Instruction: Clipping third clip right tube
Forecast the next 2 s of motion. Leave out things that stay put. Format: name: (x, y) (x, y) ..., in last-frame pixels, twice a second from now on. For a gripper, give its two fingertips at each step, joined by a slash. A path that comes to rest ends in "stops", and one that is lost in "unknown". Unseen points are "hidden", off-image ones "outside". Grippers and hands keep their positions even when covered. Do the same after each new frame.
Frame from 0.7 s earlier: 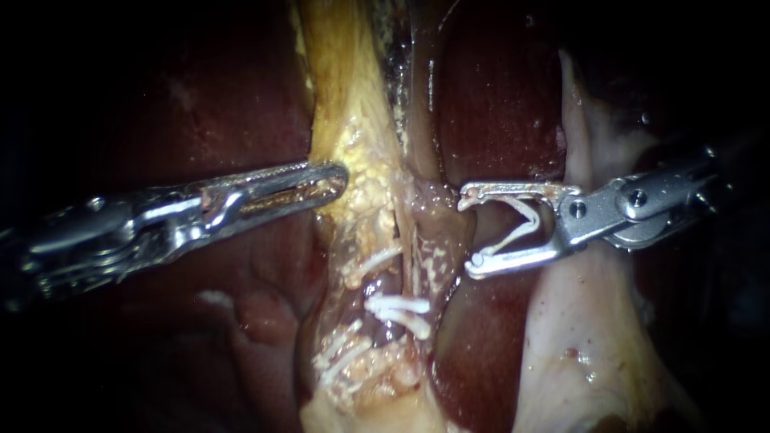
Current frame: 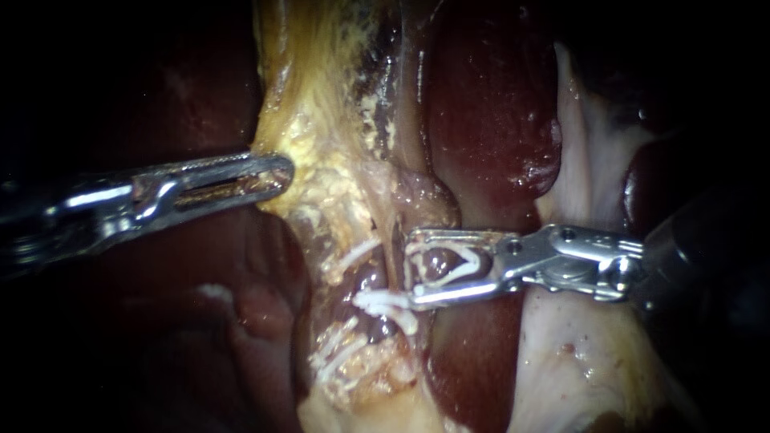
white surgical clip: (443, 263) (404, 283) (395, 284) (386, 256) (385, 244)
right gripper: (408, 236)/(410, 300) (371, 257)/(371, 314) (355, 263)/(365, 312) (344, 243)/(349, 275) (345, 241)/(346, 256)

